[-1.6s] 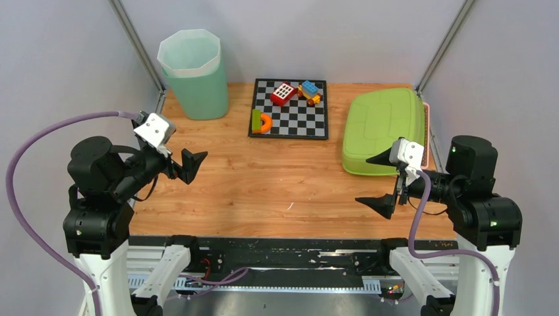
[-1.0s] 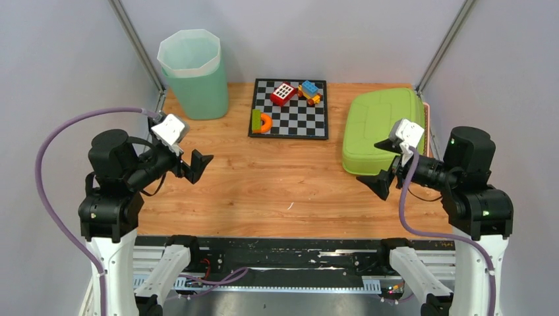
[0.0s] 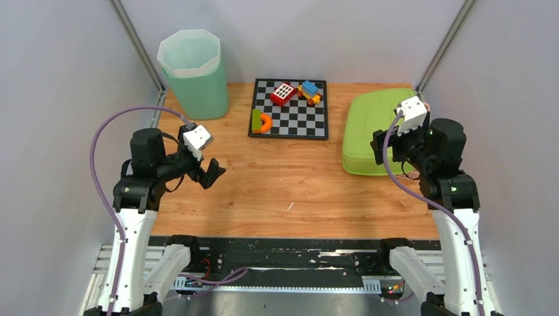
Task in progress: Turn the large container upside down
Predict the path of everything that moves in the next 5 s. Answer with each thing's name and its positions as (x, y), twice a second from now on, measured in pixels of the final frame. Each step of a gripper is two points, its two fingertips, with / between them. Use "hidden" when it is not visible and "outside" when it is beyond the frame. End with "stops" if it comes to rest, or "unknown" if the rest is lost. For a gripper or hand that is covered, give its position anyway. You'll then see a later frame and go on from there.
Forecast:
robot's left gripper: (207, 146)/(226, 168) (209, 146)/(227, 169) (211, 147)/(228, 169) (211, 146)/(229, 168) (211, 147)/(229, 168) (211, 147)/(229, 168) (226, 125)/(245, 144) (282, 107)/(301, 120) (305, 123)/(324, 132) (318, 128)/(336, 137) (323, 136)/(340, 145)
robot's right gripper: (372, 142)/(401, 130) (380, 137)/(410, 133) (398, 130)/(426, 133) (420, 131)/(442, 140) (424, 137)/(439, 146) (419, 143)/(430, 150) (420, 141)/(430, 149) (419, 134)/(430, 145) (416, 133)/(428, 147) (415, 133)/(425, 147) (413, 132)/(423, 146)

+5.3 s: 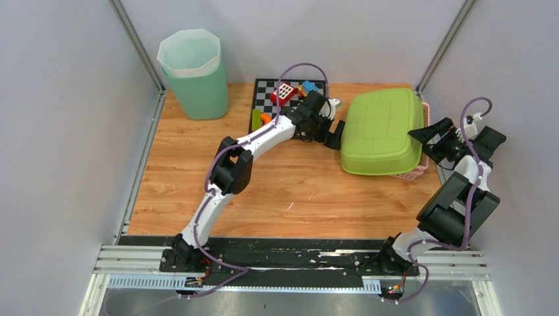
large green plastic tub: (383, 131) (382, 128) (382, 126) (379, 123) (374, 119) (372, 113) (369, 110) (359, 108) (328, 125) (303, 161) (286, 182)
robot's left gripper: (323, 139)/(341, 148) (324, 141)/(341, 150) (325, 144)/(342, 153) (324, 144)/(341, 153) (324, 140)/(342, 150) (325, 140)/(342, 150) (310, 108)/(328, 125) (243, 122)/(262, 143) (195, 138)/(220, 154) (203, 147)/(223, 170) (220, 166)/(230, 193)
robot's right gripper: (410, 132)/(418, 145) (404, 130)/(413, 141) (400, 127)/(408, 136) (396, 127)/(400, 133) (387, 124)/(389, 127) (381, 125)/(381, 125) (376, 123)/(376, 124) (366, 126)/(367, 126) (331, 164)/(331, 163) (321, 215)/(321, 213) (321, 220)/(320, 217)

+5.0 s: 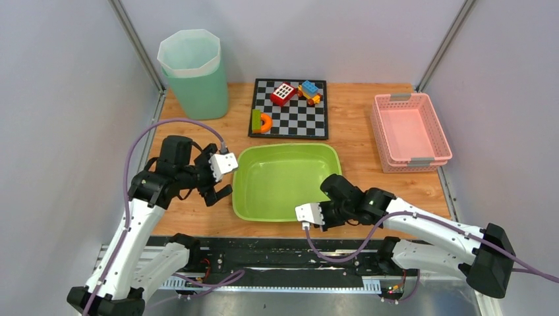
large green plastic tub: (286, 182) (288, 182) (289, 183) (289, 183) (290, 184) (297, 188) (290, 189) (286, 197) (285, 199) (283, 201) (280, 204)
robot's left gripper: (220, 165)/(230, 193) (246, 185)/(245, 214) (271, 199)/(263, 226) (274, 208)/(269, 228) (272, 220)/(271, 226) (275, 219)/(274, 221) (268, 210)/(267, 213) (261, 211)/(260, 213) (262, 209)/(261, 210) (262, 208)/(261, 210) (264, 202)/(262, 208)
robot's right gripper: (321, 220)/(320, 217) (325, 227)/(321, 206) (340, 198)/(347, 174) (352, 191)/(362, 168) (355, 191)/(366, 169) (364, 187)/(374, 163) (368, 189)/(372, 167) (358, 199)/(355, 186) (348, 204)/(345, 193) (344, 197)/(344, 196) (343, 197)/(343, 197)

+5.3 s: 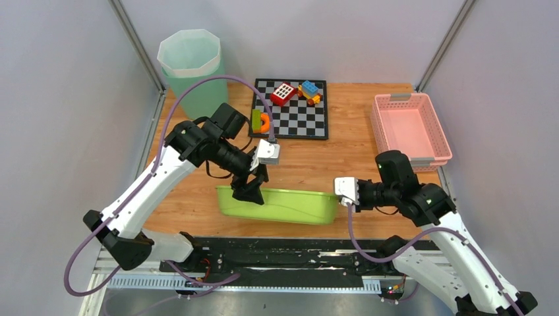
large green plastic tub: (278, 205) (280, 190) (280, 178) (279, 172) (280, 173) (282, 176) (284, 176) (282, 176) (279, 177) (273, 177) (271, 178)
robot's left gripper: (268, 181)/(265, 202) (262, 145)/(269, 175) (245, 124)/(263, 148) (229, 113)/(253, 131) (223, 110)/(248, 125) (222, 114)/(247, 127) (224, 117)/(249, 129) (226, 123)/(250, 135) (227, 127)/(250, 139) (228, 136)/(248, 153) (228, 142)/(247, 161)
robot's right gripper: (339, 197)/(339, 197) (338, 188)/(338, 188) (335, 179)/(335, 179) (332, 178)/(332, 178) (332, 176)/(332, 175) (335, 174)/(335, 174) (337, 174)/(337, 174) (335, 174)/(335, 174) (329, 173)/(329, 173) (326, 175)/(326, 175) (321, 173)/(322, 174)

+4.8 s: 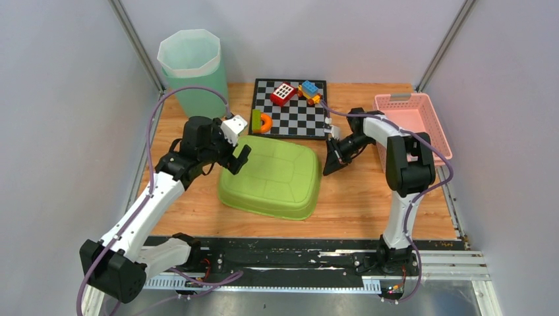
large green plastic tub: (270, 177) (272, 179) (272, 179) (272, 179) (258, 179) (236, 179) (234, 179) (232, 179) (231, 179) (227, 180) (219, 185)
robot's left gripper: (228, 140)/(247, 158) (225, 141)/(245, 160) (221, 163)/(234, 187) (213, 168)/(226, 191) (197, 164)/(214, 184) (182, 162)/(202, 179) (171, 161)/(193, 176) (156, 164)/(181, 176) (156, 169)/(180, 180) (155, 164)/(179, 174) (149, 160)/(173, 168)
robot's right gripper: (323, 174)/(324, 174) (323, 171)/(325, 170) (321, 155)/(325, 153) (308, 160)/(313, 159) (292, 169)/(296, 168) (269, 181)/(271, 179) (260, 192)/(262, 190) (265, 164)/(269, 160) (266, 174)/(270, 171) (261, 183)/(264, 180) (251, 195)/(254, 192)

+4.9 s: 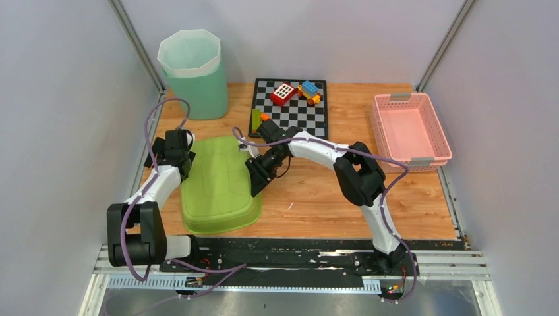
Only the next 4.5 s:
large green plastic tub: (220, 185) (213, 184) (210, 184) (209, 183) (209, 183) (206, 183) (200, 182) (194, 181) (188, 180) (184, 179)
robot's left gripper: (149, 162)/(173, 171) (149, 153)/(173, 162) (144, 153)/(169, 160) (149, 135)/(179, 142) (219, 143)/(238, 164) (233, 162)/(245, 186) (226, 162)/(238, 185) (216, 162)/(230, 182) (210, 159)/(226, 177) (207, 149)/(226, 166)
robot's right gripper: (252, 195)/(255, 192) (244, 196)/(247, 192) (238, 191)/(241, 187) (272, 163)/(276, 153) (304, 182)/(308, 164) (311, 182)/(316, 164) stops

